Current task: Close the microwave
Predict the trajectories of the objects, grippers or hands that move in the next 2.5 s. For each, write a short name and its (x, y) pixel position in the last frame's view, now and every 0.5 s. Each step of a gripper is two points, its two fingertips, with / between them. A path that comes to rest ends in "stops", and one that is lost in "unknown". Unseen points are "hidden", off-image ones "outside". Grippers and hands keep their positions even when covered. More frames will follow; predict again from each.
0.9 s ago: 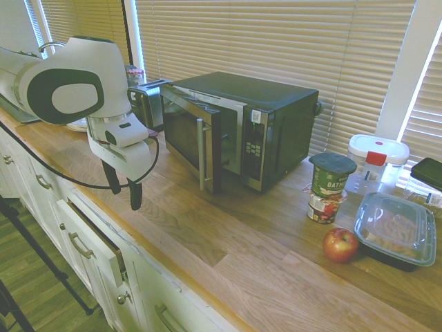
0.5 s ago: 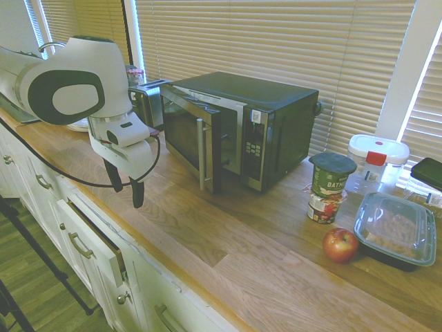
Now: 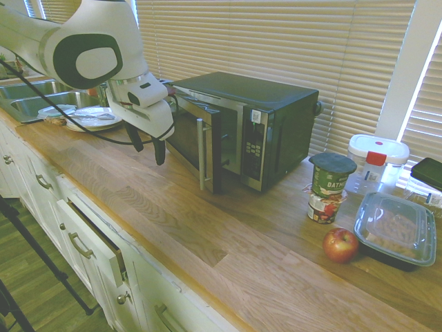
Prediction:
black microwave door: (187, 135) (189, 134) (197, 132) (200, 130) stops
gripper: (161, 161)/(142, 150) (185, 140)/(167, 130) (210, 129)/(193, 120) (215, 130)/(200, 121) (203, 144)/(188, 133) (180, 175)/(164, 162)

